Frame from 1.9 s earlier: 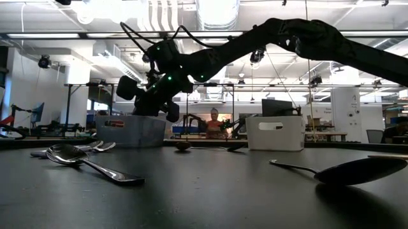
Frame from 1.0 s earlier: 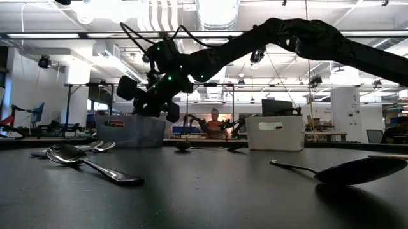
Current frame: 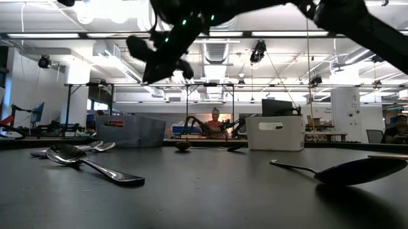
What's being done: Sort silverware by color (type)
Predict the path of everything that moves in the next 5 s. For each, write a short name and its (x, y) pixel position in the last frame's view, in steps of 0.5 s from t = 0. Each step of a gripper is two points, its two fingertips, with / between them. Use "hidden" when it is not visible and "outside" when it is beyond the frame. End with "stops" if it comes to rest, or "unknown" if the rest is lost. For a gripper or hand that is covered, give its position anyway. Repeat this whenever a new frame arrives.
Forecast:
left gripper: outside outside (139, 22)/(138, 15) (141, 24)/(140, 14) (137, 18)/(132, 3) (142, 16)/(137, 2) (149, 13)/(144, 1) (174, 11)/(170, 3) (202, 12)/(194, 5) (241, 34)/(218, 11) (287, 73)/(267, 39)
right gripper: (142, 82)/(149, 84) (170, 61)/(176, 63) (198, 40)/(203, 41) (215, 29)/(221, 31) (233, 37)/(237, 38) (256, 70)/(262, 71) (278, 102)/(286, 103) (310, 88)/(317, 89) (335, 77)/(342, 78) outside outside

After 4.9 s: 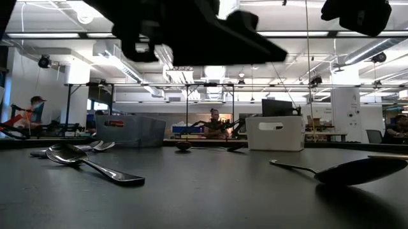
dark metal spoon: (349, 170) (349, 170) (349, 170) (356, 170) (353, 168) (329, 166) (322, 163) stops
left gripper: (286, 57)/(258, 20) (294, 138)/(304, 117) (299, 172)/(320, 159) (307, 169)/(317, 160) (304, 166)/(311, 160) (293, 157)/(299, 153) (289, 125)/(301, 122) (282, 127)/(306, 120) (273, 135)/(301, 126) (259, 134)/(285, 129) (240, 84)/(256, 86)

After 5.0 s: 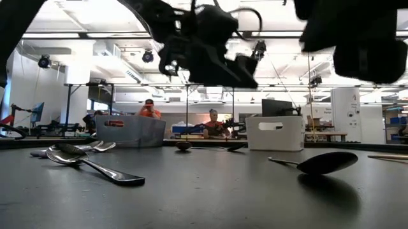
dark metal spoon: (321, 163) (321, 163) (313, 160) (303, 157) (301, 157) (301, 157) (301, 157) (299, 157) (290, 152) (284, 124) (262, 97)
left gripper: (240, 84)/(256, 86) (205, 37)/(208, 35) (180, 8)/(175, 5) (198, 33)/(194, 30) (245, 68)/(241, 65) (267, 102)/(266, 98) (281, 135)/(284, 130) (292, 161)/(297, 155) (289, 155)/(293, 151) (279, 127)/(283, 123) (264, 99)/(267, 95)
right gripper: (301, 51)/(307, 50) (321, 116)/(334, 118) (355, 164)/(368, 167) (359, 113)/(370, 115) (317, 30)/(324, 32) (308, 14)/(312, 16) (309, 15)/(312, 18) (308, 14)/(311, 18) (303, 9)/(306, 13) outside outside

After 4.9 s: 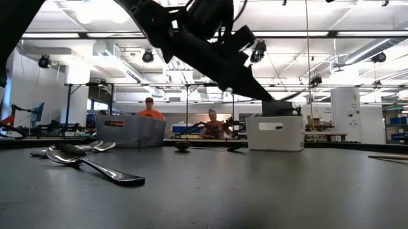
dark metal spoon: (268, 101) (238, 82) (208, 63) (208, 63) (208, 62) (209, 62) (209, 63) (210, 64) (211, 66) (218, 69) (226, 73)
left gripper: (270, 102)/(273, 99) (242, 83)/(245, 80) (214, 64)/(217, 62) (215, 64)/(218, 61) (215, 63)/(218, 61) (215, 63)/(218, 60) (215, 62)/(218, 60) (215, 63)/(219, 60) (212, 61)/(216, 56) (200, 47)/(202, 43) (187, 33)/(188, 30)
right gripper: outside outside (260, 38)/(265, 39) (239, 42)/(248, 51) (226, 46)/(236, 58) (221, 52)/(230, 59) (219, 58)/(224, 57) (217, 56)/(221, 58) (218, 57)/(222, 59) (224, 60)/(227, 62) (230, 64)/(232, 66)

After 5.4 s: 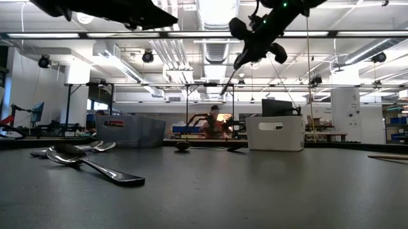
dark metal spoon: (232, 76) (251, 87) (270, 99) (269, 109) (266, 119) (267, 127) (268, 131) stops
left gripper: (177, 22)/(177, 19) (168, 30)/(169, 26) (160, 37)/(161, 34) (159, 42)/(160, 39) (158, 45)/(159, 42) stops
right gripper: (234, 67)/(237, 69) (251, 80)/(254, 82) (268, 94)/(272, 95) (268, 104)/(271, 105) (266, 113)/(270, 114) (267, 120)/(270, 122) (267, 124)/(270, 126) (267, 125)/(270, 127) stops

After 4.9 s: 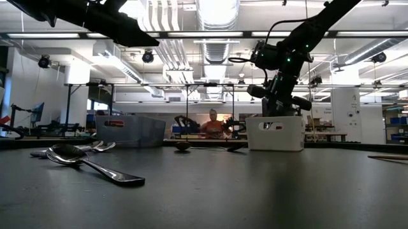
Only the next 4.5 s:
left gripper: (158, 45)/(159, 42) (158, 45)/(159, 42) (158, 45)/(159, 41) (158, 44)/(160, 40) (153, 54)/(157, 46) (134, 74)/(139, 64) (112, 95)/(119, 90) (100, 112)/(108, 111) (94, 125)/(101, 126) (87, 139)/(94, 141)
right gripper: (264, 125)/(273, 127) (263, 125)/(274, 127) (260, 119)/(273, 122) (252, 96)/(258, 98) (245, 73)/(251, 75) (240, 61)/(245, 63) (238, 61)/(242, 64) (239, 66)/(243, 68) (239, 68)/(243, 70) (239, 70)/(244, 73)

